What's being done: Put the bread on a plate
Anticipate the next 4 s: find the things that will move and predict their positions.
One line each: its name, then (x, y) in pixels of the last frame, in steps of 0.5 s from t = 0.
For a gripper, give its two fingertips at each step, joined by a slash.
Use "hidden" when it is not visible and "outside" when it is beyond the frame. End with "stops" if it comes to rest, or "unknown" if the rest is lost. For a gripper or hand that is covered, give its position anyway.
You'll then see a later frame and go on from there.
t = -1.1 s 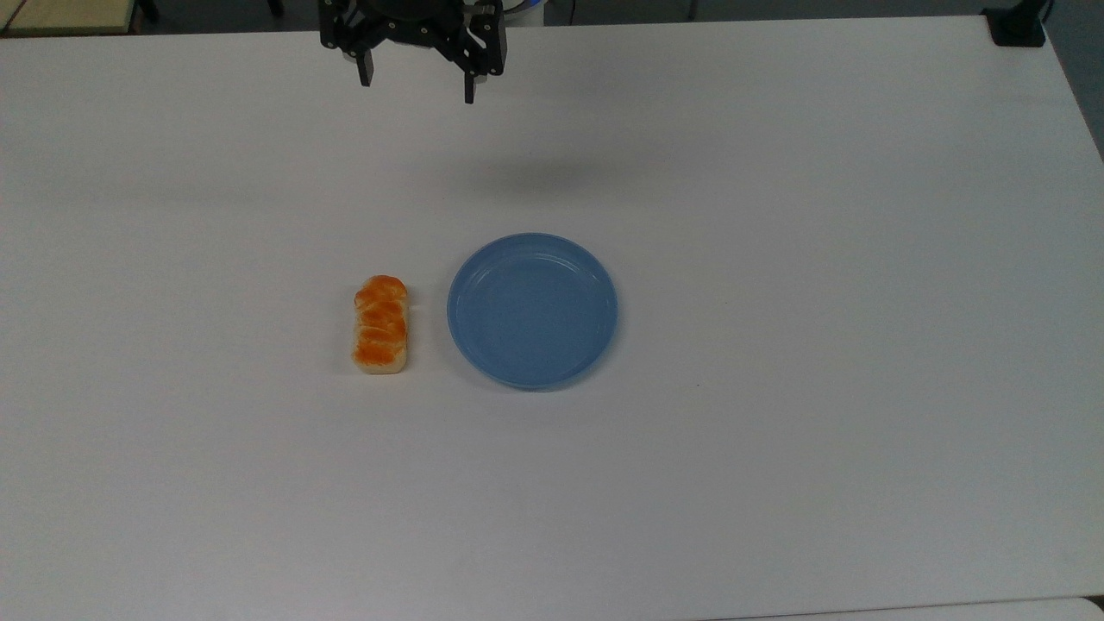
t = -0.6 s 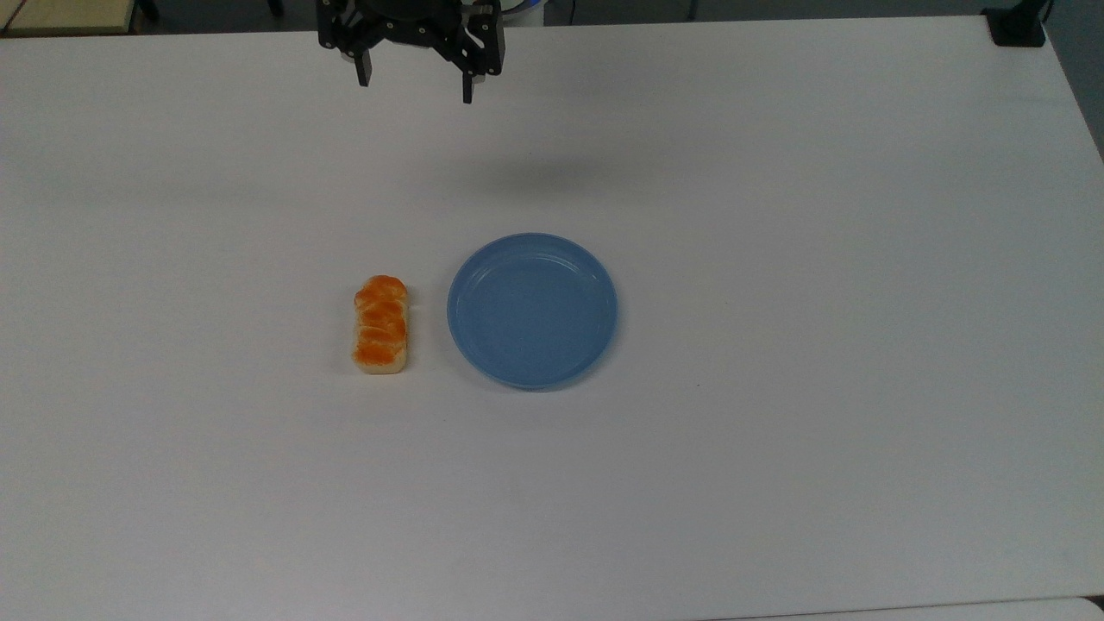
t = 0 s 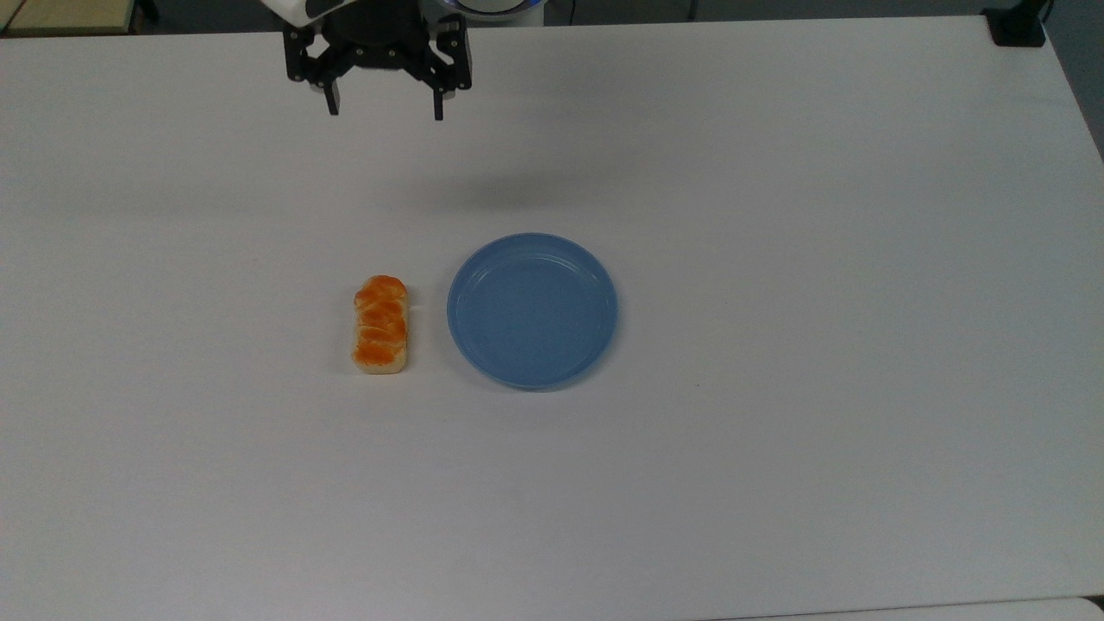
golden bread loaf: (381, 324) (381, 324) (381, 324) (381, 324) (377, 327) (406, 322) (464, 310) (540, 299) (528, 305)
gripper: (338, 110)/(432, 114) (299, 216)/(385, 218) (314, 298)/(392, 302) (328, 310)/(404, 315) (337, 320)/(405, 325) (365, 337)/(394, 340) (449, 311)/(481, 311) (527, 300)/(560, 299) (502, 306)/(552, 305)

